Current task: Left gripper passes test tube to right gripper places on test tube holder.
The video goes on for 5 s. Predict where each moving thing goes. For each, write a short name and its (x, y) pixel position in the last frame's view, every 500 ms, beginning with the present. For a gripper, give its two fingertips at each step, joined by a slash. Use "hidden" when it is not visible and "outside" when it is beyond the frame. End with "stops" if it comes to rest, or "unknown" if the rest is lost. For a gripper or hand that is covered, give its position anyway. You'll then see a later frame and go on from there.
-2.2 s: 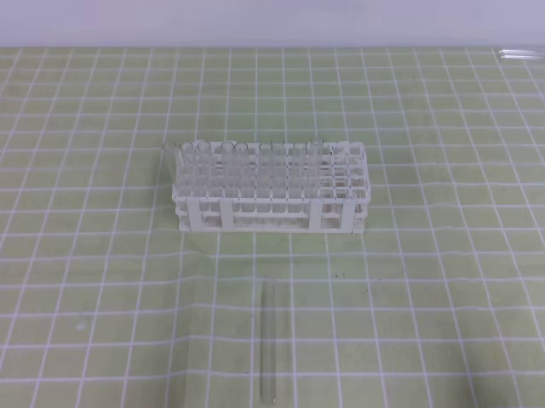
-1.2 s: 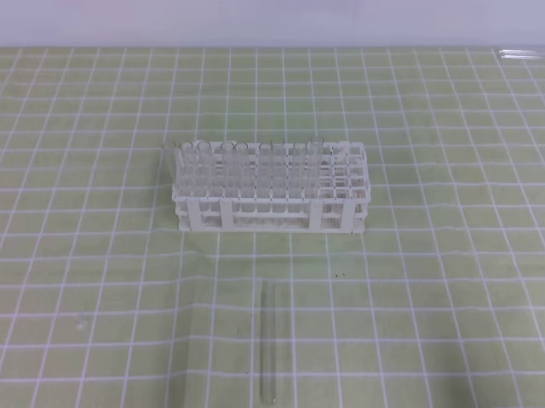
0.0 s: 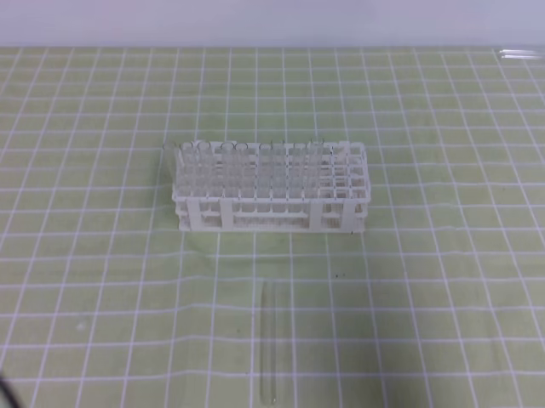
clear glass test tube: (268, 342) (268, 342) (268, 342) (268, 342) (268, 342) (268, 342) (268, 342) (268, 342) (266, 340) (269, 319) (282, 270)
left gripper: outside (92, 261)/(95, 276) (260, 286)/(262, 303) (278, 310)/(285, 338) (275, 326)/(293, 354) (259, 338)/(292, 358) (243, 350)/(291, 361) (246, 359)/(286, 367) (245, 361)/(276, 369) (250, 354)/(267, 359) (255, 330)/(269, 337)

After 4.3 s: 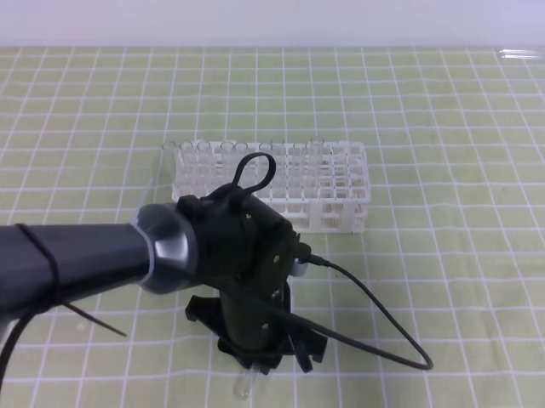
clear glass test tube: (264, 338) (277, 289) (290, 241) (191, 279) (143, 300) (147, 302) (179, 293) (214, 282) (215, 281) (220, 277) (227, 280)
left gripper: (248, 363)/(267, 368) (253, 340)/(268, 346) (258, 316)/(270, 323) (180, 319)/(198, 332) (145, 323)/(166, 340) (151, 325)/(171, 343) (180, 313)/(200, 331) (212, 299)/(231, 314) (213, 301)/(232, 317) (218, 300)/(238, 316) (221, 303)/(241, 318)
right gripper: outside outside (528, 284)/(531, 266) (518, 237)/(522, 217) (421, 196)/(425, 176) (348, 206)/(355, 189) (332, 233)/(344, 215) (308, 251)/(331, 224) (251, 267)/(301, 212) (202, 262)/(255, 207) (181, 259)/(234, 209)

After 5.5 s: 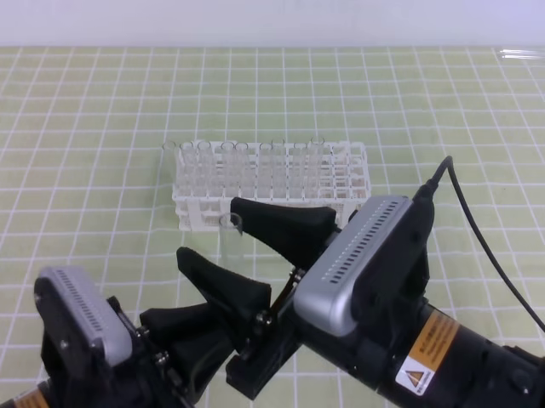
clear glass test tube: (232, 284) (232, 283) (231, 284) (231, 286) (232, 289) (232, 292) (228, 298) (250, 289) (273, 286) (282, 278) (298, 254)
left gripper: (227, 306)/(244, 322) (227, 306)/(244, 322) (227, 306)/(244, 322) (228, 307)/(245, 323) (230, 307)/(246, 325) (230, 308)/(247, 327) (225, 307)/(248, 332) (195, 314)/(217, 337) (99, 339)/(111, 356) (78, 381)/(89, 396) (93, 398)/(104, 406)
right gripper: (181, 257)/(234, 207) (175, 263)/(228, 214) (177, 261)/(220, 220) (183, 255)/(218, 222) (190, 248)/(216, 222) (195, 244)/(214, 224) (190, 250)/(209, 231) (213, 243)/(232, 224) (234, 242)/(254, 224) (244, 233)/(264, 215) (263, 208)/(283, 192)

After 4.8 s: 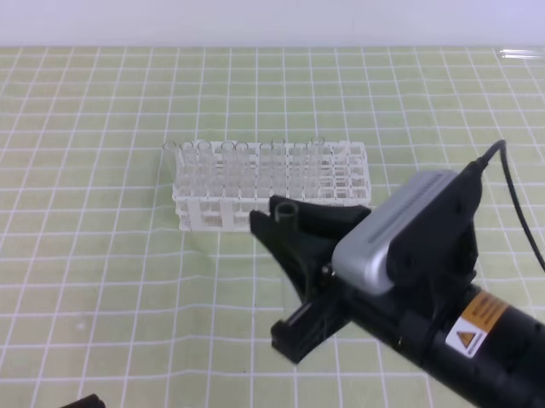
clear glass test tube: (290, 265) (312, 237) (313, 237) (333, 223) (381, 188) (413, 162) (381, 132) (345, 111) (335, 123) (330, 133) (327, 142)
right gripper: (253, 220)/(273, 203) (278, 190)/(298, 176) (280, 190)/(299, 176) (303, 176)/(323, 162) (359, 141)/(380, 128) (397, 116)/(418, 106) (367, 88)/(386, 78) (329, 67)/(346, 58) (320, 79)/(335, 72) (315, 91)/(330, 84) (313, 102)/(328, 95)

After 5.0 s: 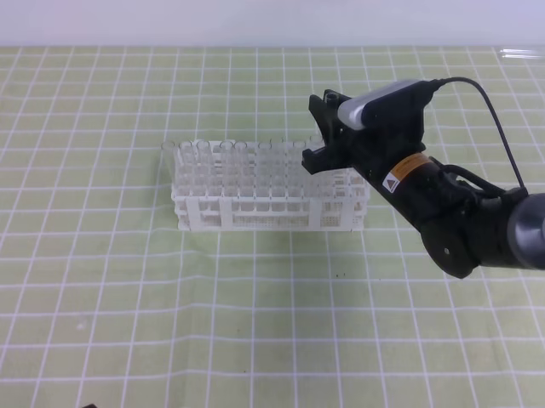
clear glass test tube: (327, 142) (327, 151) (326, 161) (326, 170) stops
right gripper: (313, 102)/(328, 95) (321, 98)/(341, 89) (330, 94)/(355, 82) (339, 89)/(368, 76) (416, 160)/(438, 146) (494, 232)/(508, 217) outside outside outside outside outside

